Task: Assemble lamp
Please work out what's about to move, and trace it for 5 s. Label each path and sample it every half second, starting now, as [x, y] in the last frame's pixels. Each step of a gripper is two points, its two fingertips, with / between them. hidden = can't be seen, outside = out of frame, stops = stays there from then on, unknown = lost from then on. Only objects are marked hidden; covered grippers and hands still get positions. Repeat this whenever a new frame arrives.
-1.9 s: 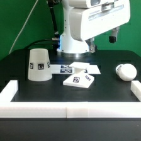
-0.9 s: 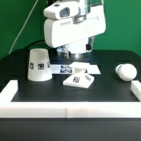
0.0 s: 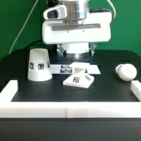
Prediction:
white lamp base: [79, 76] [79, 76] [79, 76] [80, 76] [81, 77] [85, 78] stops
gripper: [66, 56]/[89, 56] [66, 60]/[86, 63] [70, 64]/[90, 66] [70, 65]/[90, 66] [72, 65]/[88, 66] [74, 65]/[90, 65] [88, 72]/[105, 72] [85, 72]/[106, 72] [79, 64]/[101, 63] [75, 70]/[97, 69] [76, 71]/[94, 71]

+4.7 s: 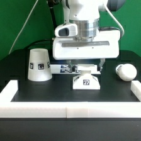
white lamp base: [86, 79] [85, 79] [96, 82] [110, 89] [124, 94] [125, 95] stops
gripper: [75, 71]/[97, 71] [77, 71]/[94, 71] [82, 73]/[100, 73] [99, 81]/[118, 79] [114, 87]/[133, 84] [117, 88]/[137, 85] [112, 81]/[138, 78] [114, 67]/[137, 66] [118, 67]/[140, 66] [120, 68]/[140, 65] [120, 68]/[140, 65]

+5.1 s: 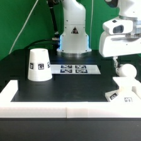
white light bulb: [126, 72] [126, 72] [126, 72] [126, 72] [126, 72] [124, 70] [121, 55] [120, 54] [117, 43] [117, 43] [119, 42]
gripper: [120, 67]/[139, 65] [118, 68]/[138, 65] [118, 70]/[137, 68] [117, 73]/[136, 72] [116, 76]/[135, 74] [116, 75]/[132, 73] [112, 61]/[129, 57] [110, 61]/[128, 57] [109, 49]/[128, 45] [106, 48]/[127, 45] [109, 43]/[130, 41]

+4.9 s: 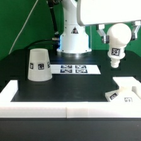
white light bulb: [118, 42] [121, 44] [124, 45] [126, 48] [128, 51] [130, 54] [128, 56] [128, 60] stops
gripper: [108, 43]/[129, 41] [110, 44]/[132, 42] [114, 45]/[137, 43] [116, 50]/[138, 48] [119, 54]/[140, 52] [120, 53]/outside [119, 54]/[140, 52] [119, 60]/[140, 58] [120, 60]/[140, 59] [118, 60]/outside [119, 52]/outside

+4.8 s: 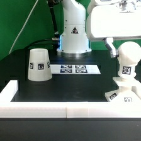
gripper: [118, 58]/outside [121, 45]/outside [117, 51]/outside [119, 55]/outside [119, 57]/outside [121, 58]/outside [120, 58]/outside [118, 56]/outside [120, 56]/outside [118, 56]/[137, 59] [116, 56]/outside

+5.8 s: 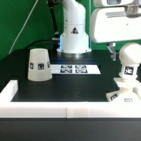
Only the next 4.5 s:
white light bulb: [130, 62] [130, 62] [127, 63] [127, 63] [126, 63] [129, 63] [130, 63] [130, 63] stops
gripper: [118, 59]/outside [123, 61]/[140, 56] [124, 63]/[133, 57] [122, 63]/[132, 57] [121, 63]/[130, 58] [118, 62]/[137, 59] [117, 60]/outside [118, 59]/outside [120, 59]/outside [124, 59]/[140, 64]

